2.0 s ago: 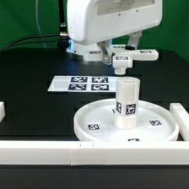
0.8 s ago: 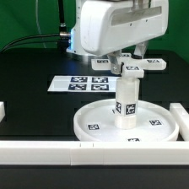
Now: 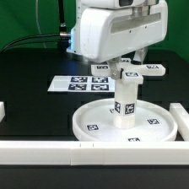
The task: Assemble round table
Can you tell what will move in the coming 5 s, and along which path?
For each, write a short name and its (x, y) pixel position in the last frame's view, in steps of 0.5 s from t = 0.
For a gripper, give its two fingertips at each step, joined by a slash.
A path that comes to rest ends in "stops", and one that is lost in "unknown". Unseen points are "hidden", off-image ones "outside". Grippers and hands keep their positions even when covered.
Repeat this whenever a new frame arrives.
gripper: (120, 78)/(134, 71) (120, 78)/(134, 71) (117, 77)/(138, 72) (116, 76)/(141, 74) (117, 75)/(141, 76) (121, 74)/(137, 78) (125, 73)/(132, 79) (128, 73)/(128, 80) (131, 71)/(128, 81) (136, 55)/(135, 61) (131, 58)/(143, 64)

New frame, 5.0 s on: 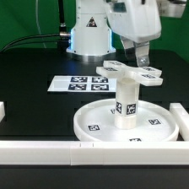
gripper: (131, 58)/(143, 64) (127, 59)/(153, 60) (120, 57)/(158, 55) (121, 59)/(158, 54) (123, 62)/(147, 54) (126, 65)/(139, 55) (129, 69)/(132, 59) (127, 77)/(131, 66) (126, 81)/(130, 69) (126, 80)/(128, 71) (125, 80)/(128, 71)

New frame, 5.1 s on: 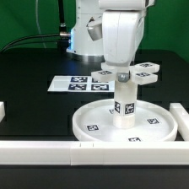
white cross-shaped table base: (126, 73) (127, 74) (130, 74) (130, 74) (129, 74) (129, 74) (128, 74) (128, 75) stops
gripper: (124, 80)/(128, 71) (118, 79)/(134, 73) (117, 77)/(141, 74) (117, 76)/(142, 76) (119, 75)/(140, 78) (121, 75)/(137, 79) (124, 75)/(132, 80) (130, 74)/(125, 80) (134, 71)/(127, 80) (137, 60)/(132, 67) (136, 60)/(148, 66)

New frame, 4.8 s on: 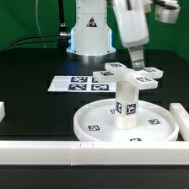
gripper: (136, 61)/(138, 68) (133, 61)/(155, 65) (126, 61)/(162, 59) (128, 64)/(166, 60) (126, 66)/(156, 59) (128, 68)/(148, 58) (128, 73)/(135, 61) (125, 80)/(131, 68) (124, 84)/(130, 71) (124, 82)/(128, 73) (119, 81)/(131, 74)

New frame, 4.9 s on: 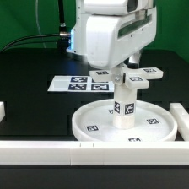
gripper: (121, 82)/(131, 74) (115, 81)/(135, 75) (115, 80)/(139, 77) (116, 78)/(140, 79) (120, 77)/(137, 81) (125, 76)/(132, 82) (128, 75)/(127, 82) (130, 69)/(130, 78) (128, 66)/(137, 73) (124, 63)/(153, 66) (120, 66)/(155, 64)

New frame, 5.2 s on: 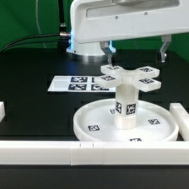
gripper: (118, 65)/(156, 62) (119, 67)/(154, 60) (124, 69)/(149, 59) (126, 70)/(139, 59) (129, 74)/(129, 62) (127, 82)/(128, 69) (126, 84)/(127, 71) (124, 82)/(126, 73) (119, 81)/(132, 74) (117, 79)/(138, 75) (117, 78)/(141, 77)

